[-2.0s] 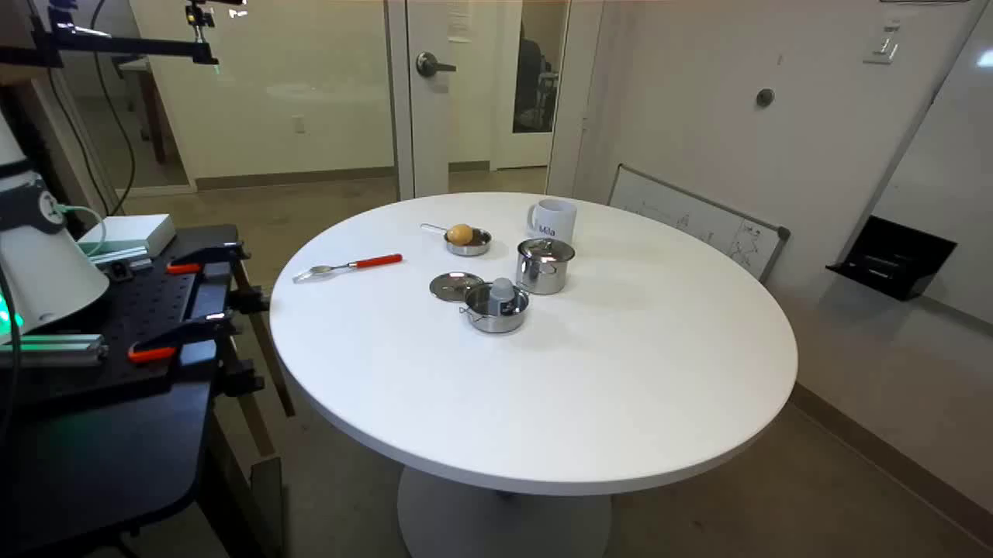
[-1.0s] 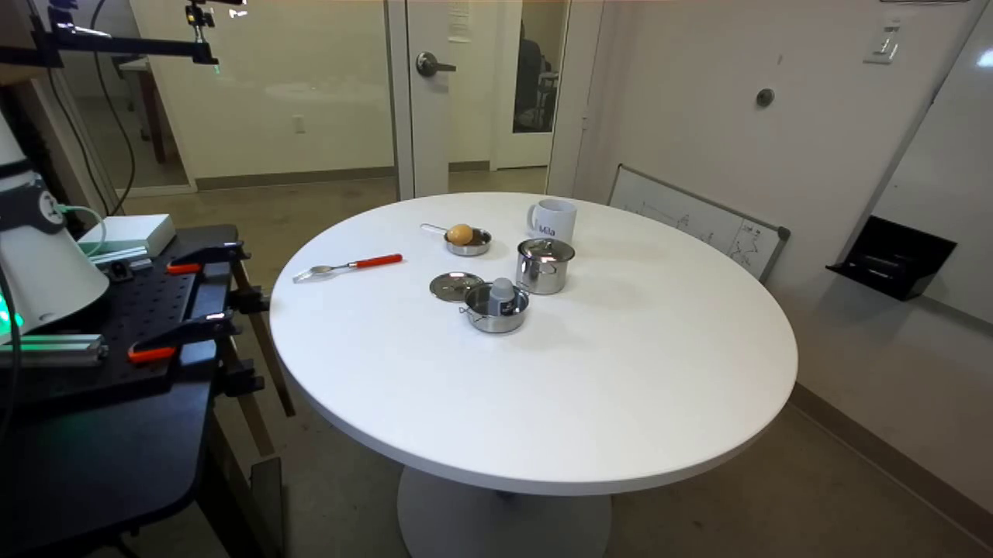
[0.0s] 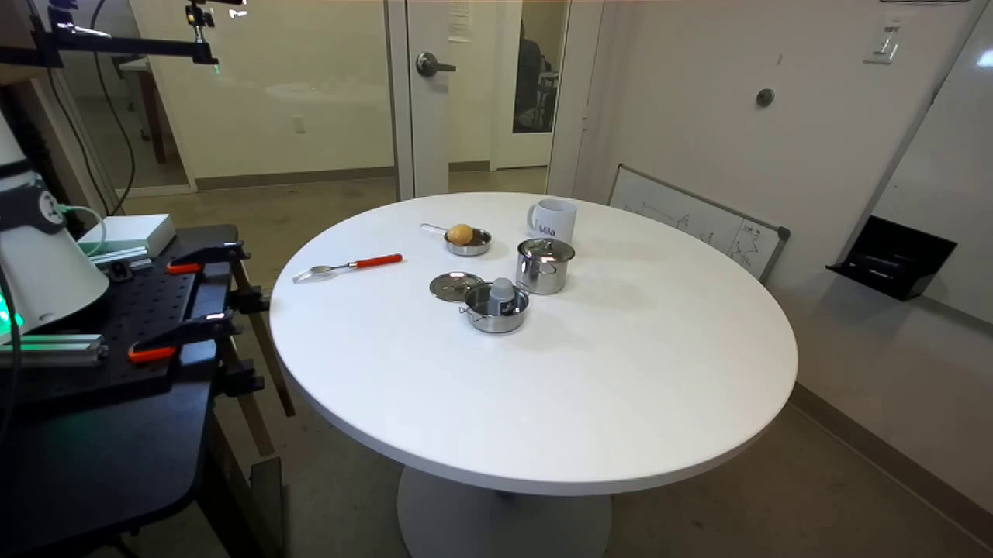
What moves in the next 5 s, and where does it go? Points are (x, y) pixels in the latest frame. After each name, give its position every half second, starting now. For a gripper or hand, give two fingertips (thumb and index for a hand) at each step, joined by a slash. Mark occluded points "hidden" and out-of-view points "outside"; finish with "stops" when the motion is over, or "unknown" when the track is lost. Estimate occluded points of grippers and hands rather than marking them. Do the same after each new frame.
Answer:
human hand: outside outside outside (118, 170)/(125, 178) (149, 167)/(155, 175) (186, 165)/(191, 172) stops
gripper: outside outside outside outside (258, 2)/(261, 10) (361, 54)/(338, 51) (385, 80)/(365, 71) (390, 112)/(376, 101) (435, 173)/(424, 155) (451, 208)/(438, 185) (449, 211)/(437, 187)

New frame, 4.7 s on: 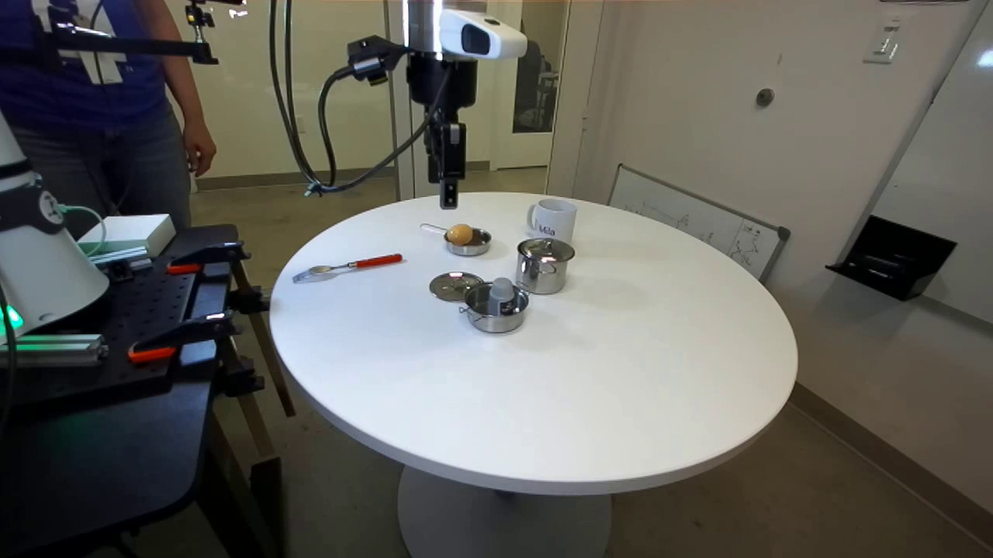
gripper: (451, 209)/(438, 186) (450, 220)/(437, 195) (496, 239)/(470, 215) (522, 276)/(492, 250) (526, 289)/(497, 262) (514, 286)/(490, 258) (506, 293)/(486, 265) (499, 292)/(489, 278) (494, 286)/(494, 286) (499, 281)/(498, 281) (514, 264)/(503, 251)

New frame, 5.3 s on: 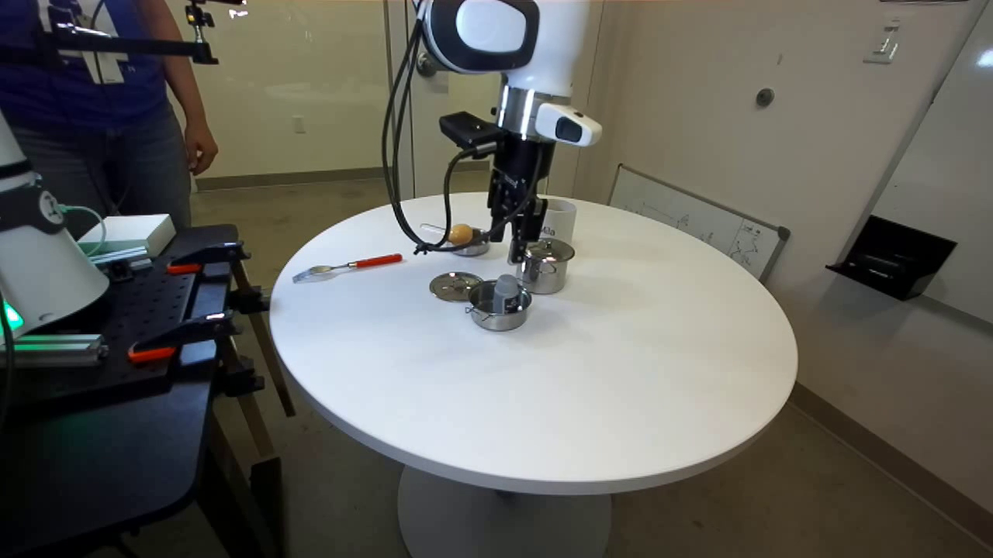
gray shaker bottle: (506, 298) (506, 298) (506, 298) (508, 298) (512, 293) (518, 280) (520, 261) (509, 228) (500, 215) (505, 232) (498, 239)
gripper: (515, 264)/(497, 244) (511, 276)/(489, 250) (512, 295)/(489, 267) (516, 299)/(499, 279) (517, 294)/(508, 283) (526, 280)/(516, 270) (531, 256)/(521, 246) (520, 221)/(507, 213) (508, 209)/(494, 201) (518, 231)/(504, 222) (516, 238)/(501, 230)

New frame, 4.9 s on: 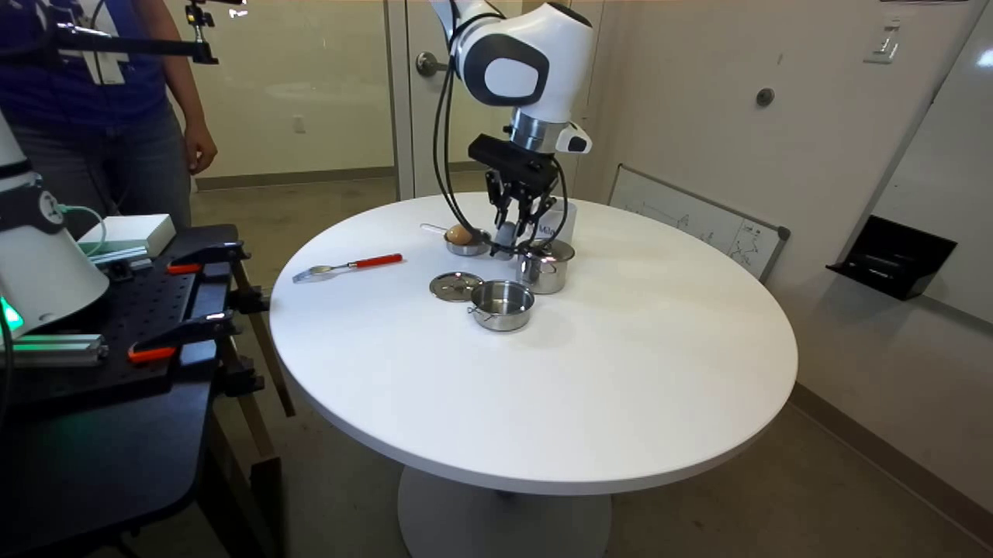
gray shaker bottle: (503, 240) (484, 237) (446, 218) (440, 225) (443, 239) (445, 239) (446, 241) (448, 246) (452, 249) (456, 252) (459, 254)
gripper: (516, 238)/(501, 230) (501, 233)/(486, 225) (458, 213)/(444, 201) (457, 225)/(444, 212) (459, 241)/(447, 228) (462, 241)/(451, 228) (461, 244)/(450, 231) (462, 249)/(451, 236) (466, 258)/(447, 235) (475, 265)/(447, 230) (488, 259)/(459, 225)

